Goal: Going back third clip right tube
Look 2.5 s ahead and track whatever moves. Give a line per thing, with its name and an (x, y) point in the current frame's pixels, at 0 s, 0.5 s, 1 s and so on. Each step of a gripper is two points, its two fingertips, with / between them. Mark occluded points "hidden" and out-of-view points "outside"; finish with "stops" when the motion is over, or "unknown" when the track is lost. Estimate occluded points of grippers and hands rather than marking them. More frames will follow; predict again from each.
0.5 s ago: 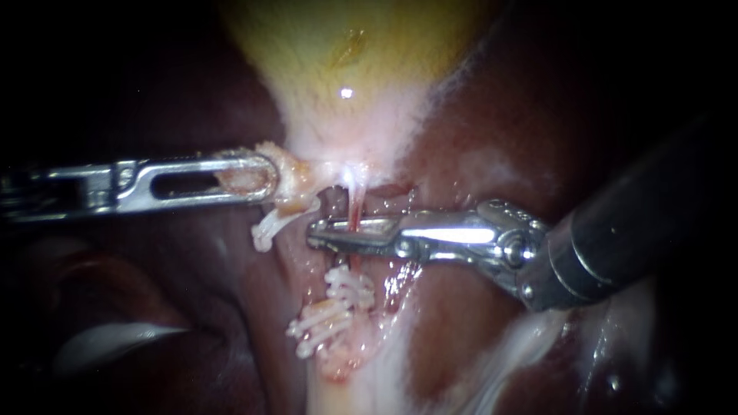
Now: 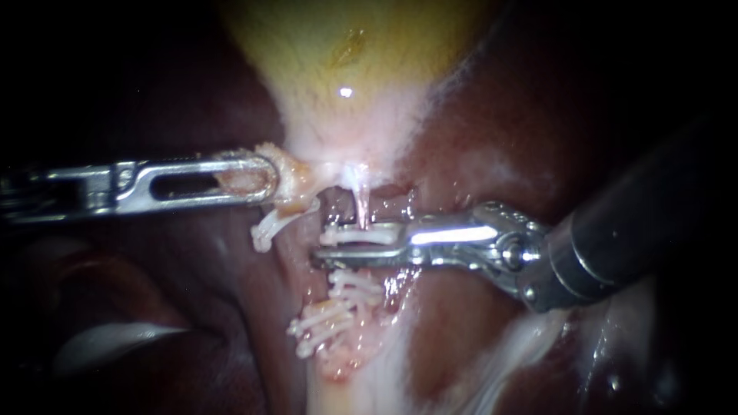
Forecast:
cut duct stump with white clip: (280, 184) (280, 184) (280, 184) (282, 186) (289, 189) (312, 198)
left gripper: (278, 175)/(273, 168) (278, 175)/(273, 168) (277, 176)/(272, 169) (280, 178)/(275, 171) (290, 181)/(286, 174) (322, 193)/(317, 184)
right gripper: (323, 229)/(314, 259) (334, 209)/(325, 257) (385, 205)/(381, 267) (418, 197)/(417, 269) (445, 193)/(446, 271) (444, 199)/(446, 274)

